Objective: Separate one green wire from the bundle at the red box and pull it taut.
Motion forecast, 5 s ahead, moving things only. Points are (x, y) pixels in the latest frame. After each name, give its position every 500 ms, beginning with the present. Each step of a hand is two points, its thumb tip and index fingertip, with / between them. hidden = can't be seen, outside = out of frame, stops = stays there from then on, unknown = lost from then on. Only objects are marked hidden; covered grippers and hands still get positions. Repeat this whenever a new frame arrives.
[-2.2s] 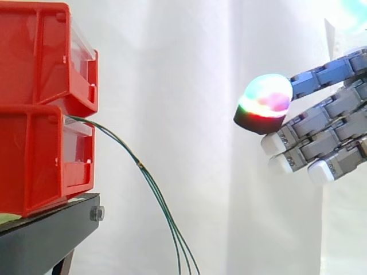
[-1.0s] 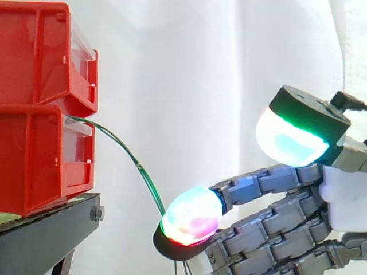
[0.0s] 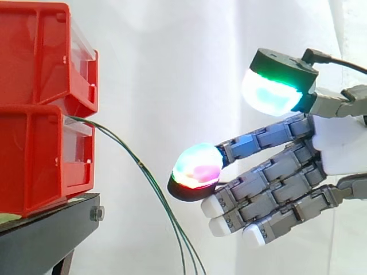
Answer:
green wire: (153, 180) (153, 180) (151, 181) (149, 181) (150, 181) (154, 181) (158, 180) (159, 180) (163, 178) (170, 175) (176, 172)
green wire bundle: (151, 180) (151, 180) (149, 181) (148, 182) (148, 181) (153, 180) (157, 178) (158, 178) (162, 176) (167, 174) (173, 171)
five-fingered robot hand: (260, 99)/(192, 170) (239, 137)/(181, 191) (210, 187)/(148, 235) (193, 219)/(125, 273) (186, 204)/(117, 269) (179, 193)/(118, 256) (180, 163)/(126, 219) (184, 148)/(134, 201) (182, 147)/(139, 196) (179, 146)/(145, 189) (176, 145)/(151, 182)

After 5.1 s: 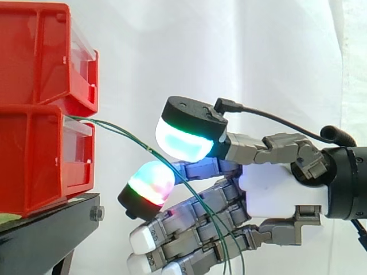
five-fingered robot hand: (175, 145)/(153, 181) (179, 154)/(158, 191) (183, 155)/(160, 190) (178, 151)/(156, 185) (173, 147)/(153, 180) (169, 144)/(149, 174) (168, 141)/(148, 170) (167, 138)/(147, 166) (165, 139)/(146, 163) (167, 140)/(147, 166) (168, 141)/(147, 170)

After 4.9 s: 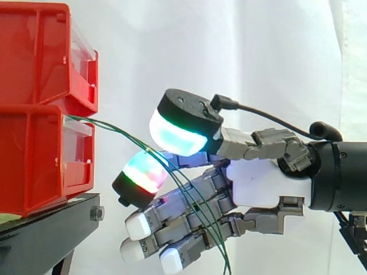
green wire: (177, 169) (178, 170) (179, 171) (179, 172) (181, 168) (179, 173) (181, 172) (182, 168) (182, 166) (183, 164) (189, 159)
green wire bundle: (171, 172) (171, 174) (171, 175) (170, 176) (174, 172) (162, 179) (162, 178) (162, 176) (158, 178) stops
five-fingered robot hand: (169, 140)/(147, 169) (168, 146)/(148, 172) (167, 151)/(149, 174) (166, 157)/(150, 177) (165, 149)/(149, 170) (175, 172)/(151, 180) (173, 169)/(152, 179) (169, 140)/(153, 173) (166, 133)/(154, 170) (168, 138)/(157, 169) (172, 130)/(161, 164)

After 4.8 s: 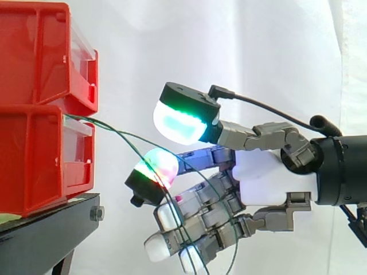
green wire: (186, 162) (195, 155) (190, 161) (187, 166) (184, 170) (186, 168) (187, 166) (195, 154) (210, 135) (207, 139) (205, 140)
green wire bundle: (157, 177) (156, 178) (154, 179) (152, 180) (150, 180) (153, 179) (158, 178) (157, 178) (161, 177) (160, 178) (158, 178)
five-fingered robot hand: (171, 128)/(159, 166) (174, 133)/(163, 160) (179, 138)/(166, 167) (179, 139)/(168, 173) (178, 140)/(170, 179) (179, 139)/(170, 181) (181, 141)/(170, 179) (179, 130)/(171, 163) (182, 114)/(176, 142) (183, 120)/(178, 147) (182, 121)/(176, 148)

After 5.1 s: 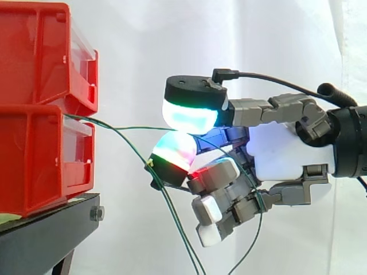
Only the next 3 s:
green wire: (205, 140) (197, 163) (190, 185) (186, 199) stops
green wire bundle: (157, 178) (154, 179) (151, 181) stops
five-fingered robot hand: (182, 121)/(176, 148) (194, 150)/(186, 178) (205, 179)/(197, 207) (212, 197)/(203, 225) stops

